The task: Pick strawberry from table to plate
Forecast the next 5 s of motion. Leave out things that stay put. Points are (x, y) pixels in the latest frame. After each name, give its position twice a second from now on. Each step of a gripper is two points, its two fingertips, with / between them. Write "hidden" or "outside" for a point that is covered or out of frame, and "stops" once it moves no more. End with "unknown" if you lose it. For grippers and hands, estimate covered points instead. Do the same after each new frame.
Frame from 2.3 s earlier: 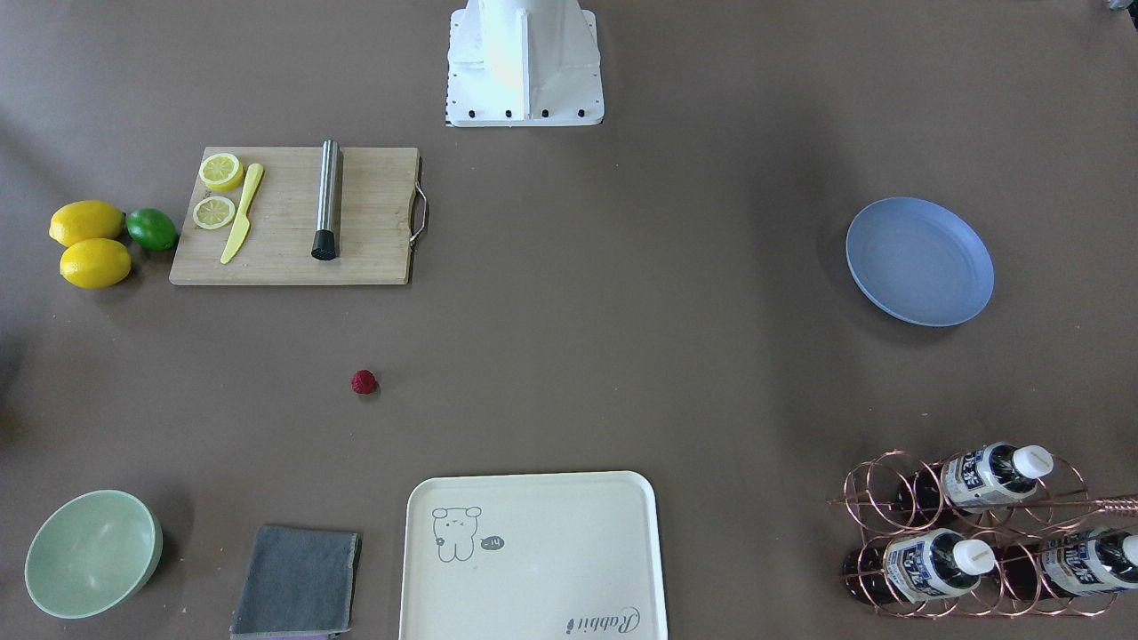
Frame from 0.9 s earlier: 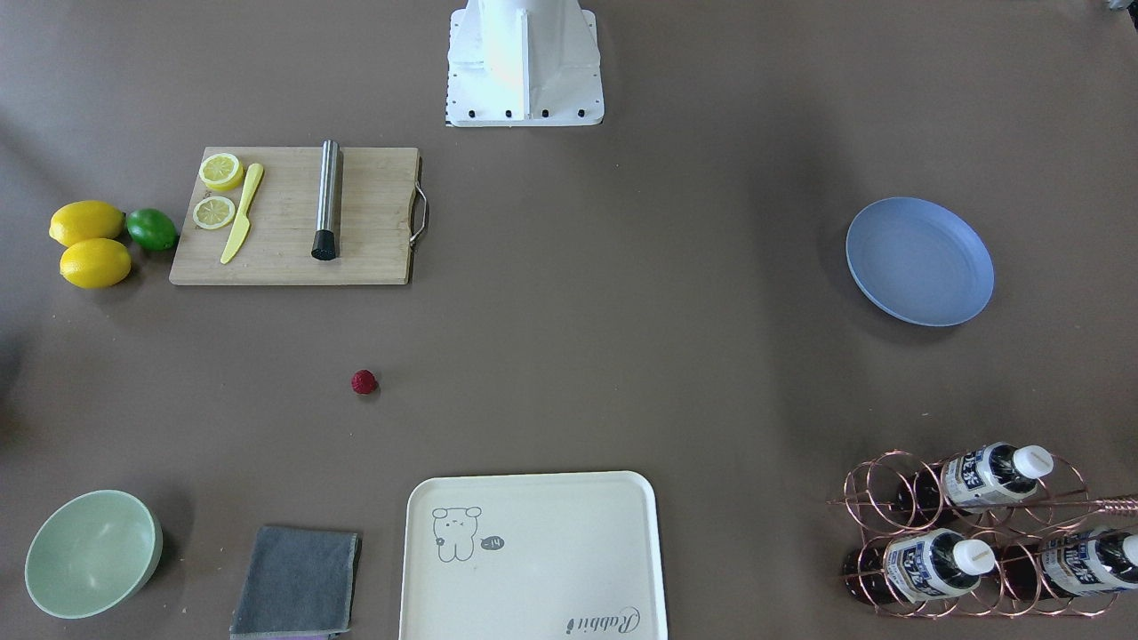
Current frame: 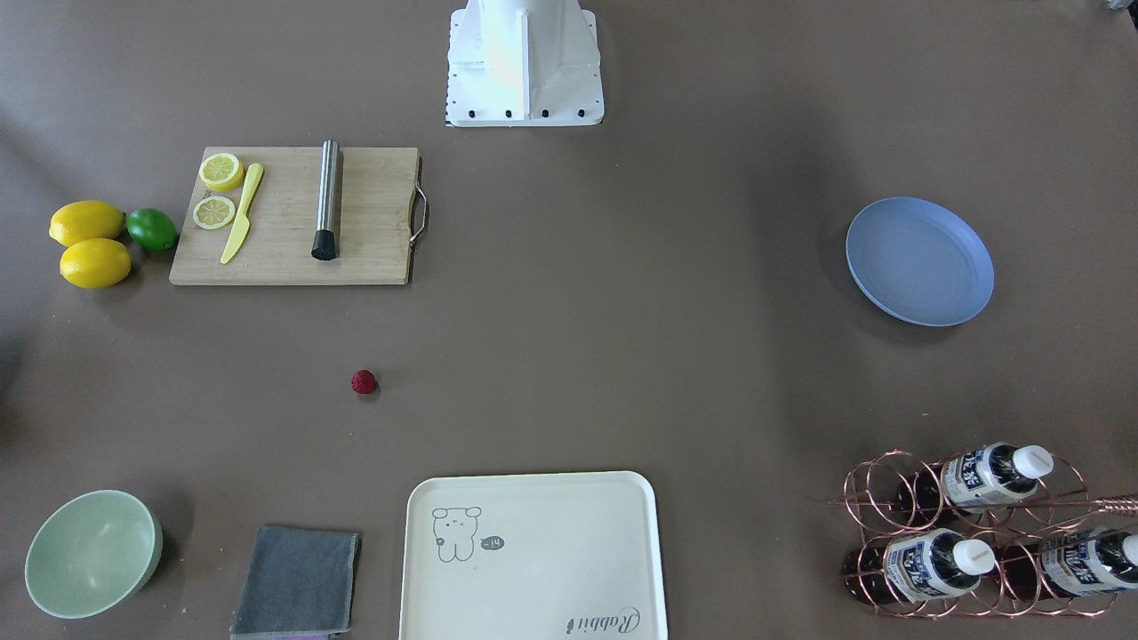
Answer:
robot's left gripper: outside outside outside outside/(1115, 222) (1103, 253)/(1044, 247) (1055, 272)/(1004, 266) (1039, 277)/(990, 272) (1018, 278)/(973, 271) (1010, 278)/(972, 272) (996, 279)/(980, 277) (977, 274)/(974, 274)

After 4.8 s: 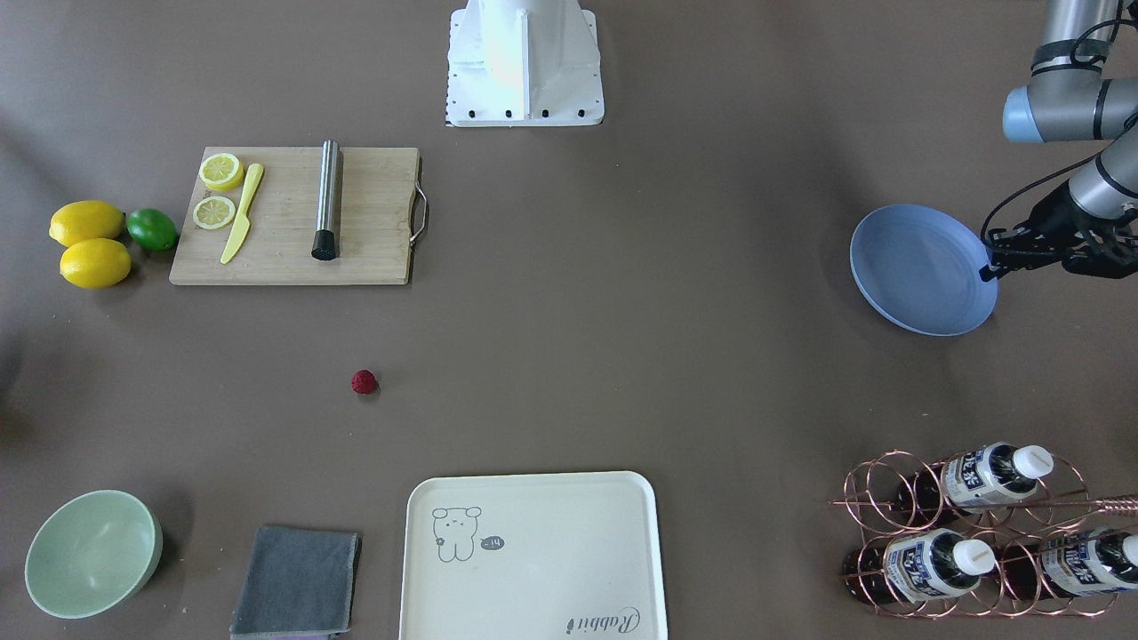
blue plate: (923, 268) (891, 275) (835, 279) (715, 280) (637, 276) (595, 267) (553, 257) (539, 256) stops
red strawberry: (365, 382) (365, 382) (365, 382) (365, 382) (365, 382) (365, 382) (365, 382) (385, 366) (417, 340) (449, 315) (488, 294)
robot's left gripper: (987, 278)/(983, 277) (962, 269)/(959, 269) (914, 274)/(912, 274) (789, 274)/(787, 274) (679, 259)/(677, 259) (619, 245)/(617, 245) (611, 241)/(608, 241) (614, 240)/(604, 241) (634, 238)/(591, 239) (710, 275)/(658, 274) (839, 303)/(782, 296)
robot's right gripper: outside outside (76, 261)/(5, 275) (245, 293)/(177, 300) (321, 332)/(254, 339) (358, 367)/(293, 376) (380, 374)/(320, 380) (378, 381)/(342, 384) (389, 374)/(368, 377) (465, 312)/(443, 314) (530, 263)/(510, 265)

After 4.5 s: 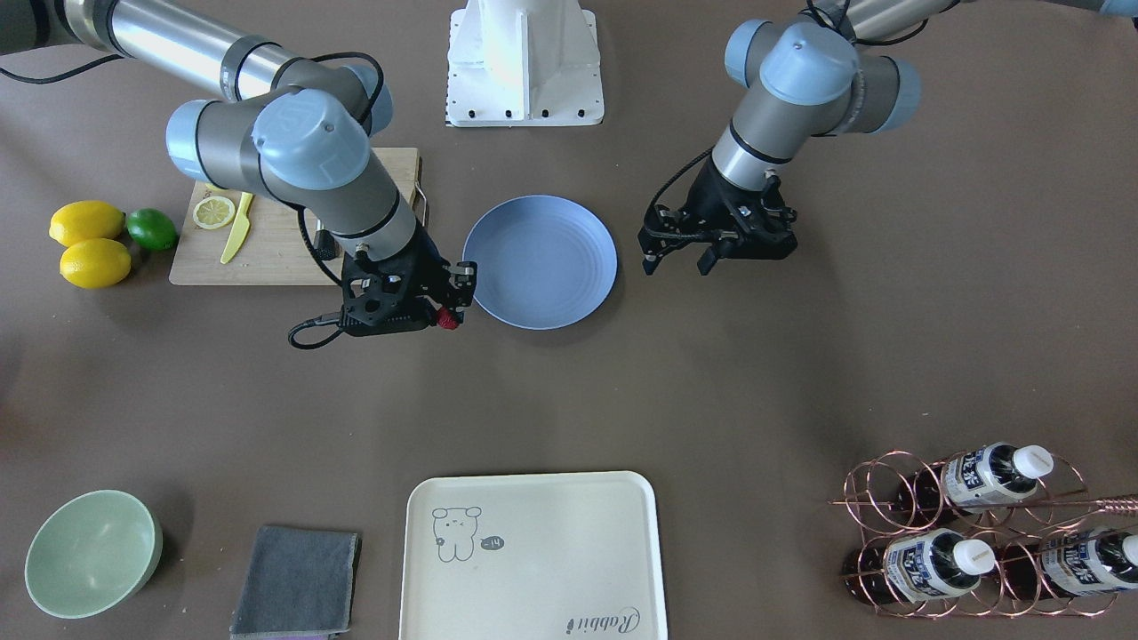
red strawberry: (446, 316) (486, 295) (525, 273) (537, 267) stops
robot's left gripper: (700, 272)/(650, 271) (834, 302)/(777, 296) (852, 300)/(793, 292) (854, 298)/(794, 290) (859, 298)/(799, 290) (956, 300)/(888, 296) outside/(1096, 266) outside outside stops
robot's right gripper: (459, 317)/(438, 319) (527, 265)/(507, 266) (546, 266)/(526, 267) (548, 267)/(527, 268) (562, 255)/(507, 260) (420, 280)/(351, 286) (110, 287)/(32, 304) outside outside stops

